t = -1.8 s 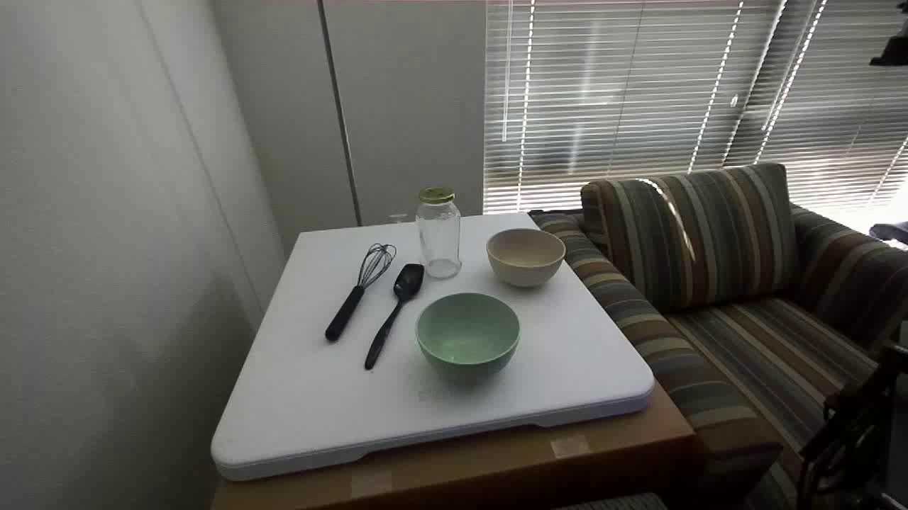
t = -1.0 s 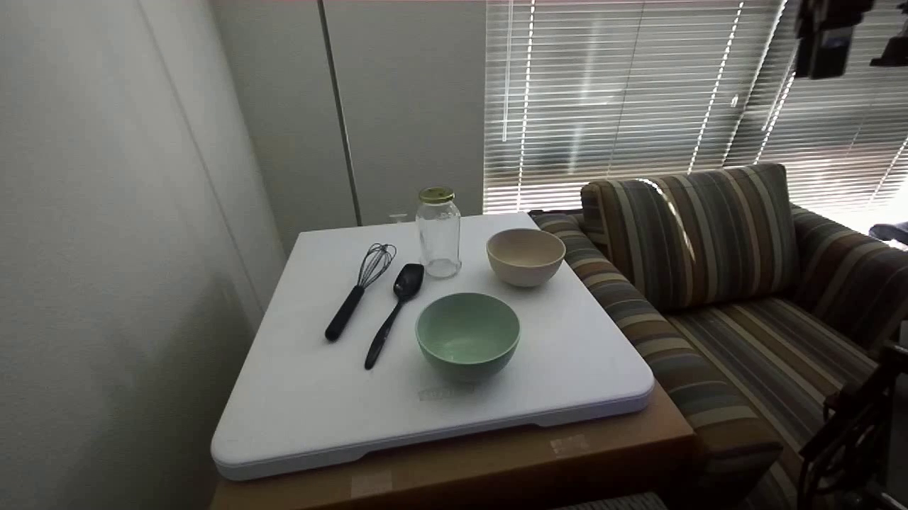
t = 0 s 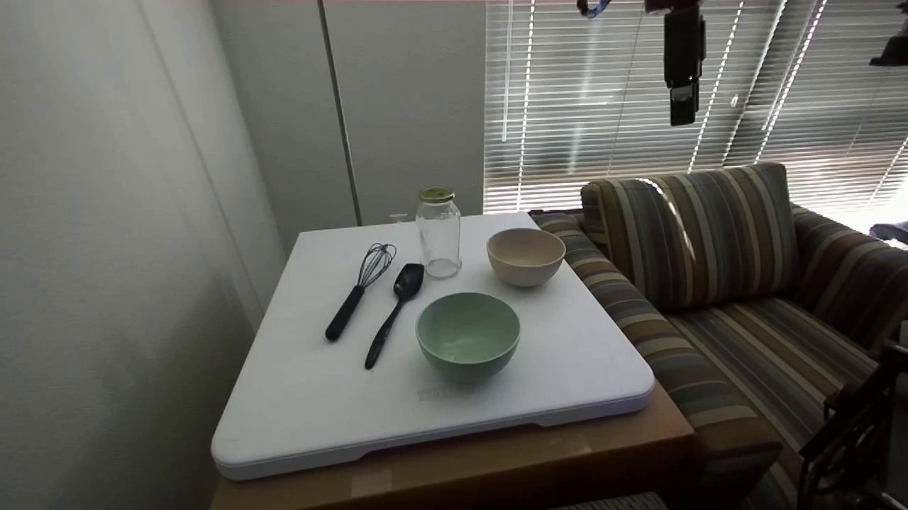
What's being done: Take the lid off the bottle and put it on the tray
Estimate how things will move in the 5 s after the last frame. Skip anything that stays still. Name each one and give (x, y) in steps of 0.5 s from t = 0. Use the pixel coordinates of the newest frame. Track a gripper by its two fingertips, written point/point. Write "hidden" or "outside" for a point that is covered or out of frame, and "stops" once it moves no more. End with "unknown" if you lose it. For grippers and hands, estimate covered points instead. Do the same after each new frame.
gold jar lid: (436, 194) (436, 194) (436, 194) (436, 194) (436, 194) (436, 194) (436, 194) (438, 194) (436, 191) (439, 169) (448, 176)
gripper: (684, 111)/(681, 122) (630, 118)/(608, 115) (529, 145)/(500, 149) (486, 177)/(463, 198) (459, 181)/(433, 201) (448, 197)/(422, 216) (442, 188)/(415, 207) (447, 189)/(423, 205) (445, 190)/(425, 203) (444, 167)/(424, 182) (456, 166)/(432, 179)

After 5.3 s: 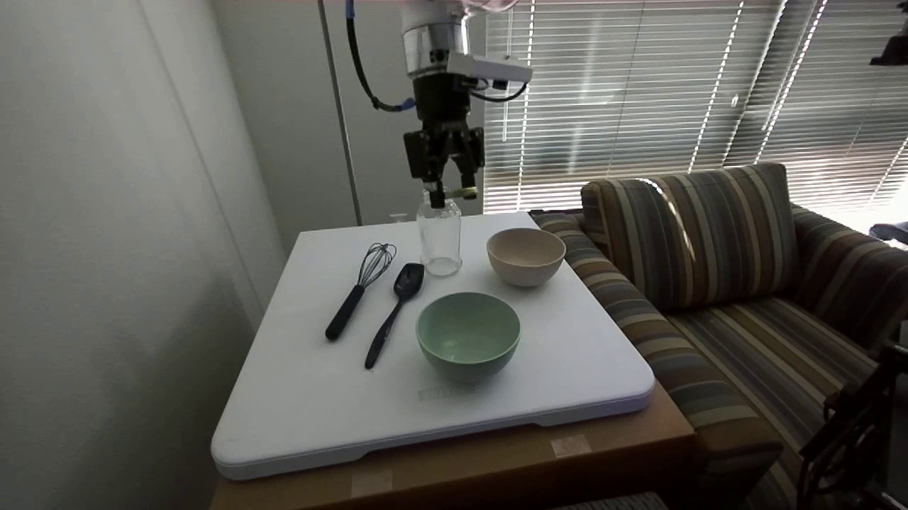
gold jar lid: (457, 193) (493, 224) (501, 237) (511, 251) (547, 266) (585, 272) (574, 282) (547, 290) (519, 295) (512, 298) (508, 300)
gripper: (467, 198)/(440, 207) (504, 231)/(477, 239) (514, 248)/(486, 249) (512, 249)/(483, 256) (553, 263)/(523, 284) (612, 267)/(580, 289) (588, 277)/(554, 289) (554, 288)/(521, 301) (535, 295)/(501, 303) (527, 299)/(493, 304) (524, 301)/(489, 303)

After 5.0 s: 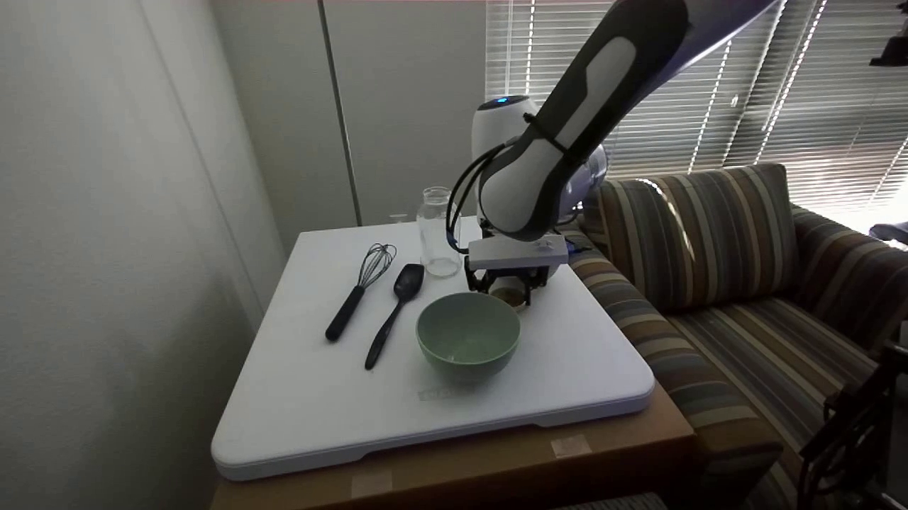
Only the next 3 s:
gripper: (524, 301)/(489, 303) (530, 300)/(483, 304) (524, 292)/(477, 297) (512, 230)/(466, 244) (514, 197)/(467, 215) stops

